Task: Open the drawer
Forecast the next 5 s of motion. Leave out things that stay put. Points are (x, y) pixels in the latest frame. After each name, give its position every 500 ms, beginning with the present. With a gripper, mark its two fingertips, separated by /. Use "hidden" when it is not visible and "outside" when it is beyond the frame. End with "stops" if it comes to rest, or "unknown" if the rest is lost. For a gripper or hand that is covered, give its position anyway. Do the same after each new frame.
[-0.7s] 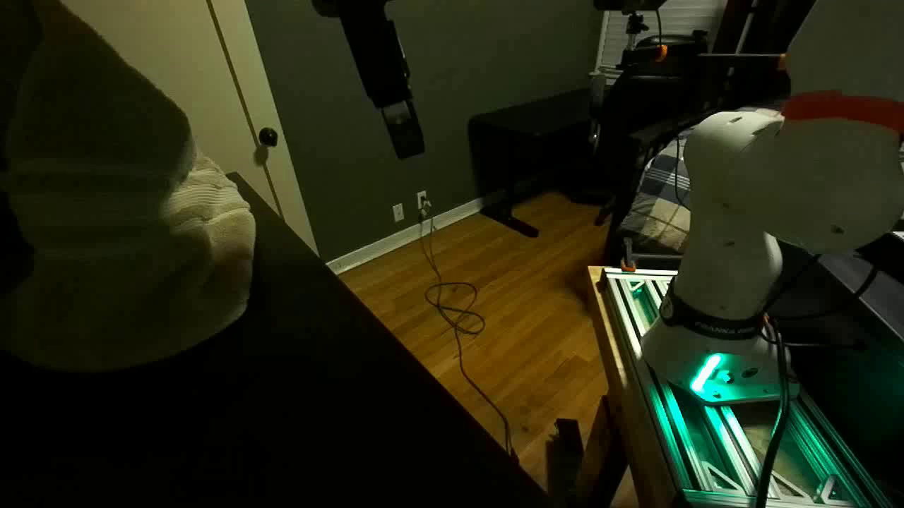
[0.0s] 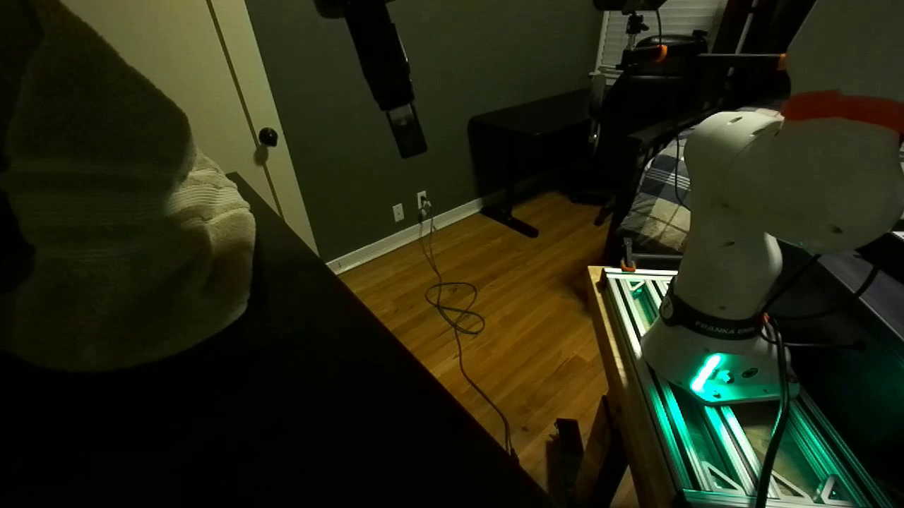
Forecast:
gripper: (412, 139)/(416, 155) (385, 137)/(412, 151) (375, 173)/(405, 191) (379, 175)/(409, 194) (382, 198)/(406, 216) (394, 241)/(420, 259) (400, 256)/(428, 274) (398, 259)/(426, 276) (382, 280)/(412, 300) (356, 299)/(388, 321) (340, 315)/(375, 336)

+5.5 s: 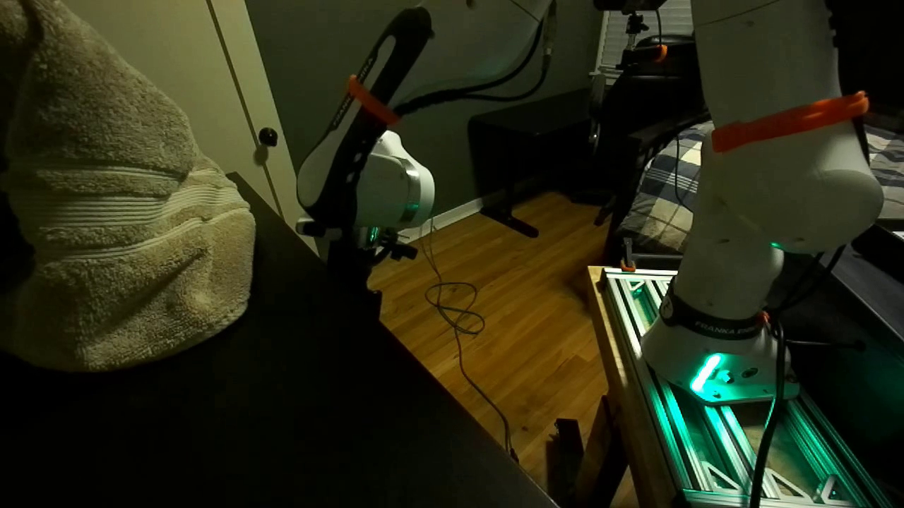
dark wooden drawer: hidden hidden hidden hidden hidden hidden hidden (494, 405) (485, 407) (476, 409) (471, 410)
gripper: (322, 323)/(355, 343) (330, 334)/(354, 352) (328, 340)/(346, 355) (322, 341)/(339, 355) (324, 351)/(334, 359) (325, 350)/(335, 358) (355, 332)/(365, 339) (419, 299)/(428, 304) (419, 297)/(430, 302) (422, 268)/(450, 280) (409, 272)/(448, 285)

